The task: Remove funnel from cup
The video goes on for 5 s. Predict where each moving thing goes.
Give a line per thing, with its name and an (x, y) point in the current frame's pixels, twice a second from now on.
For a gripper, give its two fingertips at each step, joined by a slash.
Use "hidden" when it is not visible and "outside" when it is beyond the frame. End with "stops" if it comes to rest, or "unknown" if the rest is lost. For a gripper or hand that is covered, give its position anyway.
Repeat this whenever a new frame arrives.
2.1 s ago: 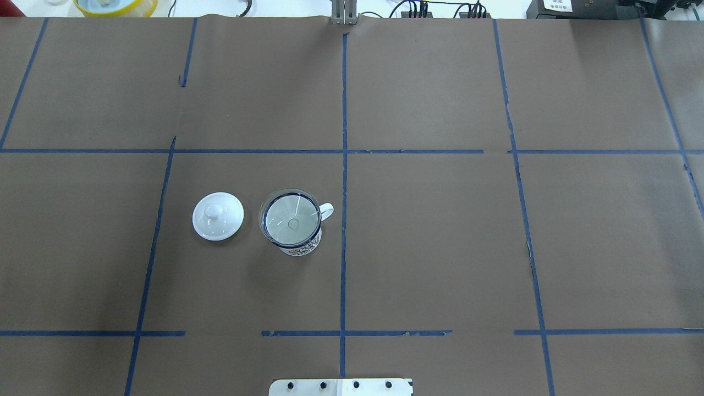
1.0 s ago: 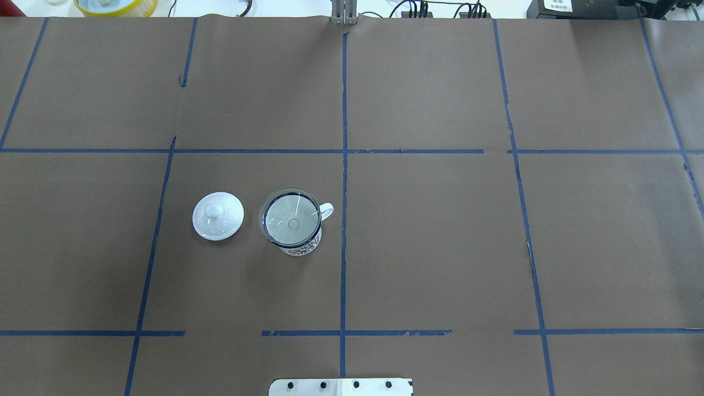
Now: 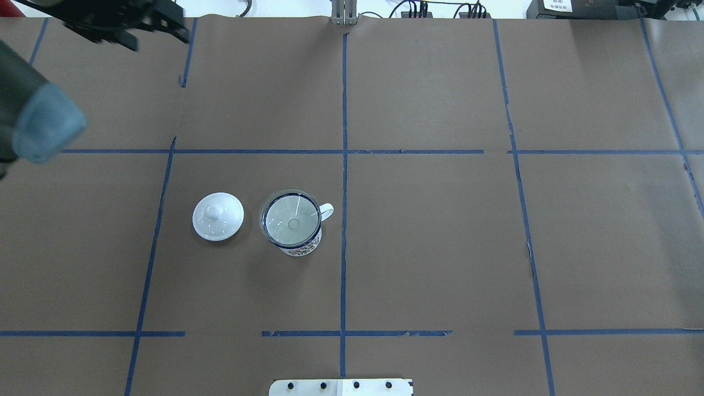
clear glass funnel: (292, 219) (292, 219) (292, 219) (292, 219) (292, 219) (292, 219) (292, 219) (291, 217) (290, 207) (282, 158) (265, 84)
robot's left gripper: (136, 44)/(185, 37) (248, 129)/(297, 116) (290, 180)/(336, 167) (289, 198)/(333, 187) (293, 203)/(329, 195) (301, 212)/(332, 206) (310, 212)/(327, 209) (320, 209)/(322, 209) (320, 204)/(322, 203) (314, 147)/(316, 146) (280, 46)/(281, 44)

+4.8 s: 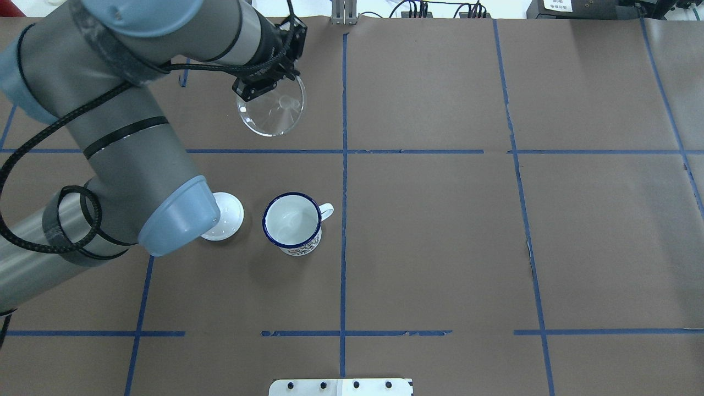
clear glass funnel: (271, 105) (253, 48) (231, 62) (227, 81) (225, 87) stops
robot's left gripper: (294, 76)/(295, 75) (251, 11)/(251, 9) (224, 34)/(224, 33) (222, 58)/(222, 56) (223, 65)/(223, 52) (227, 76)/(237, 36) (203, 103)/(239, 75) (192, 132)/(239, 125) (183, 169)/(229, 165) (190, 196)/(233, 194) (187, 204)/(227, 203)

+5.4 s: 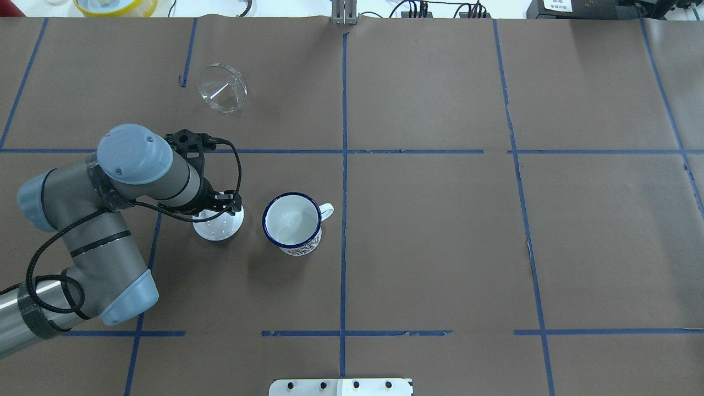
white lid with knob: (218, 217) (218, 217) (218, 217) (218, 217) (218, 217) (218, 217) (220, 216) (218, 208) (244, 199) (286, 193) (290, 209)
robot's left gripper: (198, 211)/(233, 210) (205, 214)/(235, 214) (202, 216)/(232, 215) (202, 215)/(231, 214) (201, 211)/(229, 211) (203, 211)/(228, 210) (209, 210)/(226, 210) (204, 194)/(221, 193) (233, 178)/(252, 175) (277, 183)/(296, 177) (281, 203)/(299, 198)

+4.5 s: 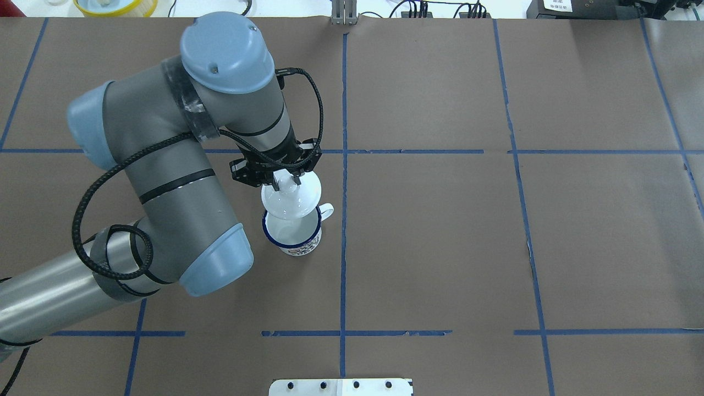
white lid with knob: (290, 192) (290, 210) (285, 215) (284, 216) (287, 216) (288, 216) stops
robot's left gripper: (279, 185)/(297, 180) (280, 203)/(298, 199) (274, 208)/(292, 203) (275, 208)/(292, 204) (276, 208)/(294, 203) stops

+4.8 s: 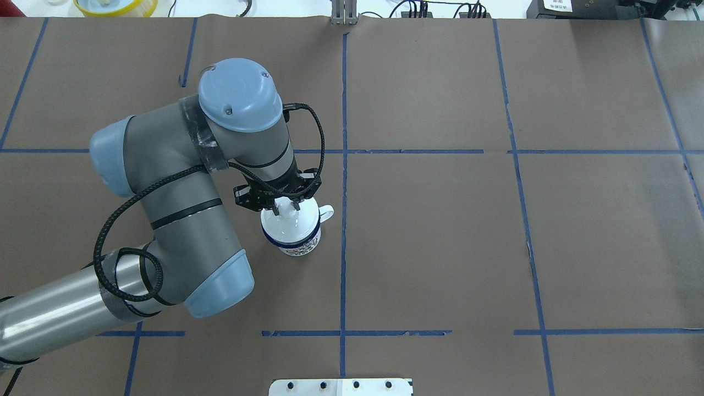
robot's left gripper: (279, 211)/(297, 206) (280, 214)/(298, 210) (279, 216)/(298, 212) (262, 214)/(309, 205) (167, 148)/(218, 149) outside/(19, 91) outside outside outside outside outside

